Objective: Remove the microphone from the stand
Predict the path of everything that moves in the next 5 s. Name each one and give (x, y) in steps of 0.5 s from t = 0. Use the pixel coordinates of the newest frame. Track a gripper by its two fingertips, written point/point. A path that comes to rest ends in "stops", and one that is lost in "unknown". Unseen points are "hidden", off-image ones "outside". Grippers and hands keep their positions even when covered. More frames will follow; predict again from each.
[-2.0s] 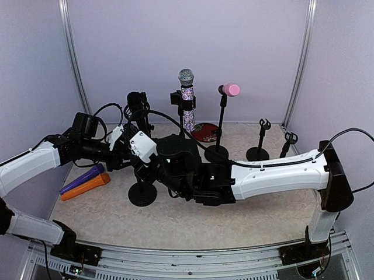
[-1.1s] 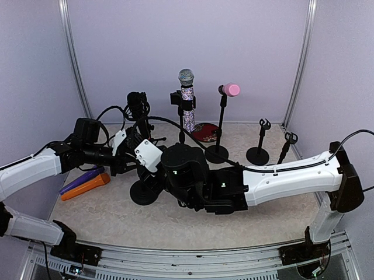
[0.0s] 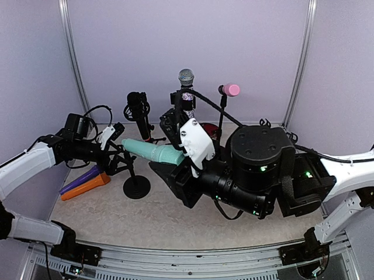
teal microphone: (155, 152) (127, 165) (109, 164) (103, 179) (89, 199) (85, 197) stops
black round-base microphone stand: (133, 174) (133, 174) (133, 174) (133, 174) (133, 174) (133, 174) (133, 174) (143, 168) (158, 160) (195, 153) (227, 159)
robot's left gripper: (121, 151)/(131, 165) (107, 151)/(107, 174) (109, 169)/(108, 179) (104, 180)/(104, 189) (84, 199)/(86, 207) (77, 196)/(80, 208) (79, 168)/(85, 186) (83, 157)/(90, 172) (86, 158)/(93, 173) (87, 156)/(94, 172) (89, 156)/(96, 171)
robot's right gripper: (152, 162)/(167, 147) (126, 172)/(136, 160) (105, 167)/(114, 157) (110, 162)/(131, 143) (133, 136)/(156, 121) (122, 156)/(140, 139) (120, 157)/(134, 142) (123, 155)/(129, 147) (162, 147)/(169, 139) (206, 132)/(214, 126) (234, 127)/(243, 121)

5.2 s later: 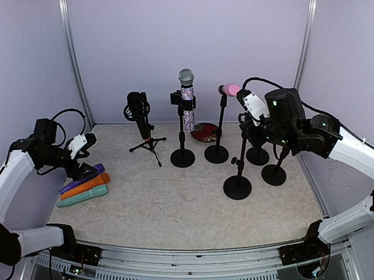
pink microphone: (230, 90) (230, 90) (230, 90) (230, 90) (230, 90) (230, 90) (230, 90) (231, 92) (226, 100) (213, 114) (171, 121)
black round-base microphone stand: (240, 163) (248, 157) (252, 154) (255, 151) (255, 158) stops
black microphone stand with wide clip: (219, 129) (219, 129) (219, 129) (219, 129) (219, 129) (219, 129) (219, 129) (220, 131) (215, 145) (204, 166) (169, 171)
robot's left gripper: (89, 155)/(96, 171) (89, 155)/(97, 171) (89, 155)/(97, 171) (89, 155)/(97, 171) (90, 155)/(97, 171) (91, 156)/(98, 172) (91, 155)/(98, 171) (90, 154)/(98, 170) (96, 155)/(103, 171) (98, 148)/(106, 163) (99, 146)/(107, 159)
robot's right gripper: (242, 125)/(250, 119) (254, 123)/(263, 117) (264, 117)/(273, 113) (266, 114)/(274, 110) (257, 127)/(278, 118) (250, 102)/(274, 93) (220, 101)/(243, 86) (227, 88)/(238, 82) (220, 95)/(232, 88) (216, 111)/(229, 103) (166, 122)/(179, 110)

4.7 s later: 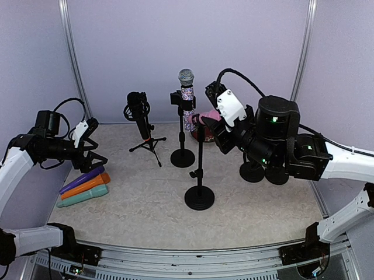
pink microphone: (207, 118) (150, 122) (130, 124) (129, 126) hidden (149, 121) (186, 100) (156, 122) (119, 155) (110, 154) (100, 183)
black microphone stand with wide clip: (200, 171) (151, 171) (136, 170) (135, 172) (138, 173) (146, 170) stops
robot's left gripper: (98, 146)/(106, 161) (102, 141)/(109, 154) (119, 138)/(124, 146) (129, 138)/(130, 140) (133, 139)/(135, 143) (145, 137)/(146, 141) (142, 130)/(147, 139) (114, 135)/(118, 160) (106, 147)/(105, 171) (107, 159)/(106, 169) (92, 189)/(93, 196)
robot's right gripper: (203, 118)/(216, 108) (143, 122)/(155, 110) (123, 124)/(134, 112) (119, 125)/(131, 114) (127, 133)/(139, 121) (144, 141)/(157, 126) (181, 96)/(203, 84) (150, 124)/(165, 110) (113, 160)/(122, 148) (103, 153)/(112, 142) (140, 152)/(156, 134)

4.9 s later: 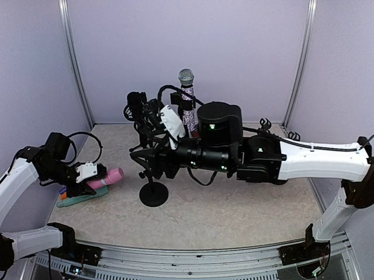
pink microphone: (101, 180) (92, 202) stops
black microphone stand with wide clip: (149, 170) (149, 170) (149, 170) (149, 170) (149, 170) (149, 170) (150, 171) (152, 172) (154, 172) (159, 172) (172, 174)
robot's left gripper: (94, 185)/(95, 193) (87, 204)/(88, 212) (86, 192)/(90, 205) (101, 161)/(105, 177) (117, 164)/(121, 177) (134, 170)/(136, 180) (142, 174)/(143, 183) (143, 176)/(143, 185) (144, 176)/(144, 185) (134, 167)/(135, 183) (117, 159)/(120, 175)
robot's right gripper: (131, 156)/(147, 137) (161, 166)/(175, 157) (146, 169)/(161, 165) (144, 169)/(157, 163) (155, 171)/(157, 170) (169, 177)/(176, 172) (174, 187)/(181, 183) (149, 159)/(157, 155) (143, 154)/(147, 152) (149, 153)/(151, 150) (162, 153)/(163, 151)

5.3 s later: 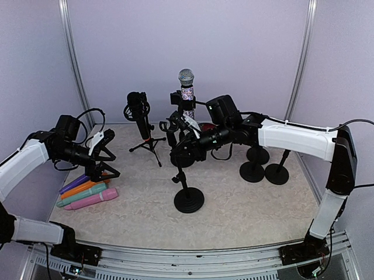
black microphone stand with wide clip: (182, 174) (186, 173) (187, 173) (187, 173) (186, 172) (195, 167) (211, 165) (218, 165) (222, 162) (223, 159) (223, 158)
robot's left gripper: (115, 158)/(119, 174) (111, 156)/(116, 173) (110, 154)/(116, 171) (108, 149)/(115, 167) (106, 148)/(113, 166) (106, 148)/(113, 166) (107, 149)/(114, 167) (110, 153)/(116, 170) stops
robot's right gripper: (172, 155)/(173, 153) (185, 168)/(193, 153) (197, 174)/(210, 171) (181, 185)/(192, 192) (180, 179)/(184, 184) (191, 175)/(193, 177) (213, 175)/(214, 176) (218, 175)/(219, 176) (224, 170)/(226, 170) (225, 169)/(233, 169) (228, 167)/(236, 169)

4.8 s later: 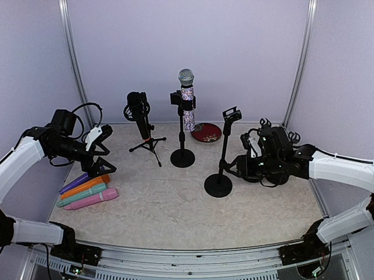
black microphone stand with wide clip: (223, 158) (223, 158) (221, 159) (221, 159) (221, 160) (221, 160) (220, 157) (219, 156) (220, 162) (218, 171) (222, 164)
robot's right gripper: (227, 169)/(237, 170) (224, 170)/(231, 171) (223, 168)/(225, 168) (223, 167)/(225, 167) (222, 168)/(224, 168) (224, 171)/(226, 169) (224, 168)/(225, 166) (225, 165)/(226, 162) (220, 142)/(240, 129) (222, 150)/(245, 137) (216, 156)/(233, 145)

